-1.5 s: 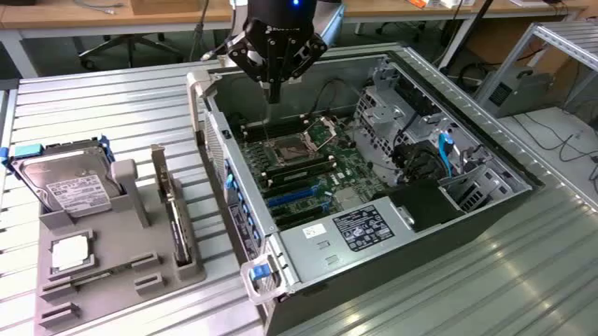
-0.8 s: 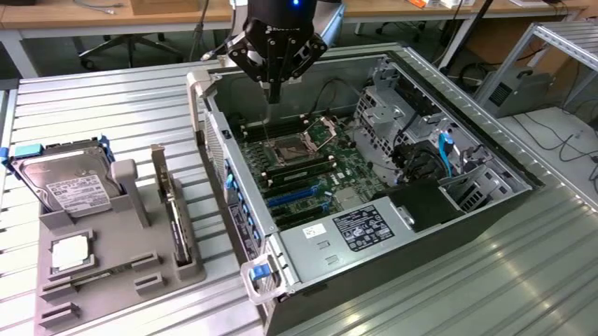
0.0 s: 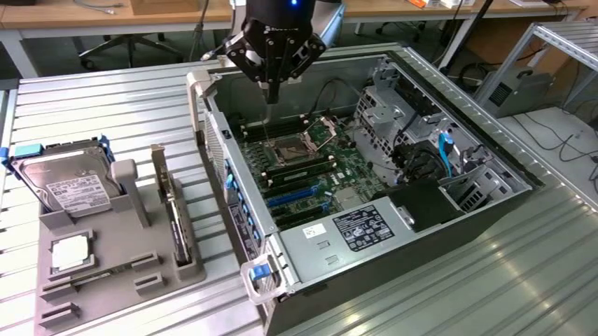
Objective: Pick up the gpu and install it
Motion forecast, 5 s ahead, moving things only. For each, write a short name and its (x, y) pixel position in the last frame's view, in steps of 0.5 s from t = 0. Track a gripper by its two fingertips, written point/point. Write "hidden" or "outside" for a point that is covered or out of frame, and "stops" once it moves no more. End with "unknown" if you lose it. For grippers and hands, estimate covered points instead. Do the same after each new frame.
black two-finger gripper: (270, 102)/(276, 102) (264, 103)/(270, 103) (259, 105)/(264, 105) (252, 106)/(257, 106) (244, 107)/(249, 107) (234, 109)/(239, 108) (226, 110)/(232, 109) (219, 111)/(224, 111) (212, 113)/(217, 112) (207, 113)/(212, 112) (199, 115)/(205, 114)

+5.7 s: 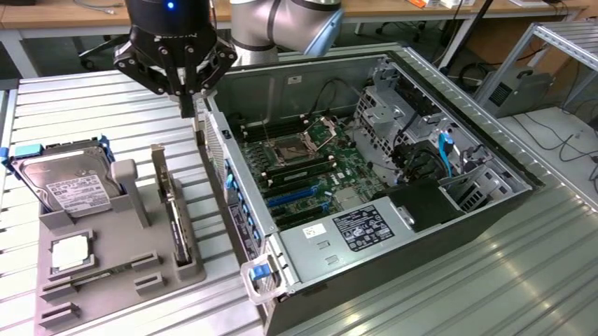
black two-finger gripper: (185, 117)/(192, 116) (169, 119)/(176, 119) (157, 121)/(163, 120) (152, 122)/(159, 121) (149, 122)/(157, 121) (150, 125)/(158, 124) (151, 127)/(158, 126) (152, 130)/(159, 129) (153, 135)/(160, 134) (154, 140)/(161, 139) (155, 144)/(162, 144)

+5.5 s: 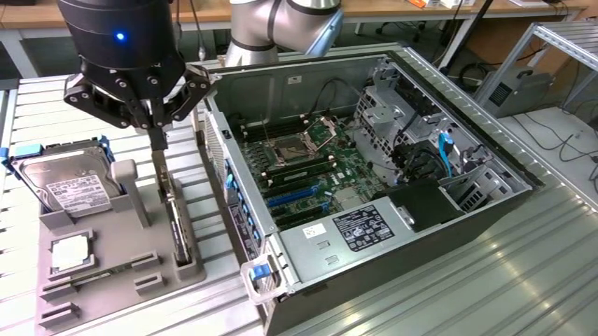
black two-finger gripper: (156, 149)/(163, 148) (155, 154)/(163, 153) (155, 159)/(163, 158) (154, 164)/(163, 163) (153, 165)/(162, 165) (152, 166)/(160, 165) (150, 166)/(159, 165) (146, 167)/(164, 165) (142, 168)/(168, 164) (135, 169)/(174, 163) (134, 169)/(176, 162)

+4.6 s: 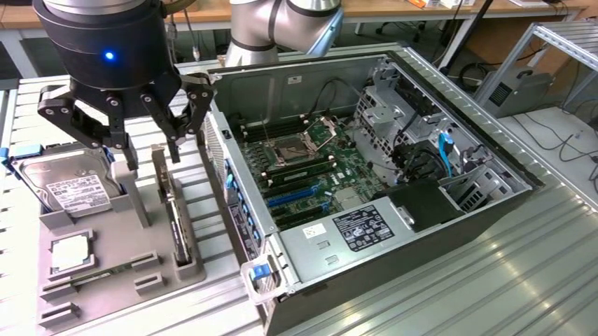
black two-finger gripper: (134, 169)/(176, 162) (134, 169)/(176, 162) (134, 171)/(176, 163) (136, 175)/(177, 167) (137, 178)/(178, 170) (139, 183)/(179, 175) (141, 187)/(180, 180) (143, 191)/(181, 183) (144, 195)/(182, 187) (145, 198)/(182, 191) (146, 202)/(183, 194)

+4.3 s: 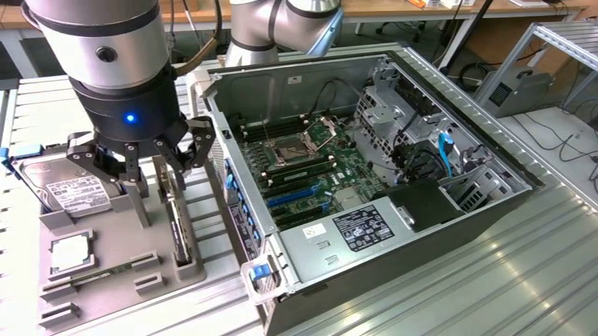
black two-finger gripper: (145, 197)/(182, 189) (146, 200)/(183, 192) (147, 203)/(183, 195) (148, 206)/(184, 197) (149, 208)/(184, 199) (150, 210)/(185, 201) (150, 212)/(185, 203) (151, 212)/(186, 204) (153, 213)/(187, 205) (154, 217)/(188, 208) (155, 220)/(189, 211)

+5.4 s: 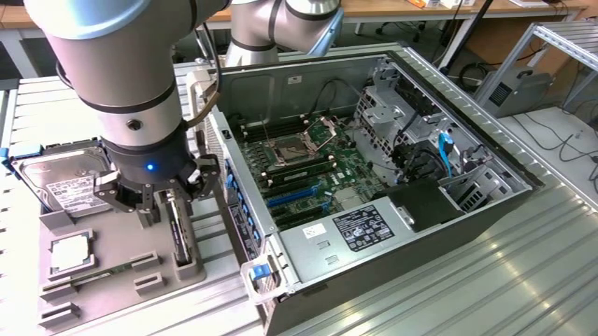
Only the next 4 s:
black two-finger gripper: (157, 222)/(190, 214) (158, 225)/(190, 217) (159, 228)/(192, 220) (160, 230)/(192, 222) stops

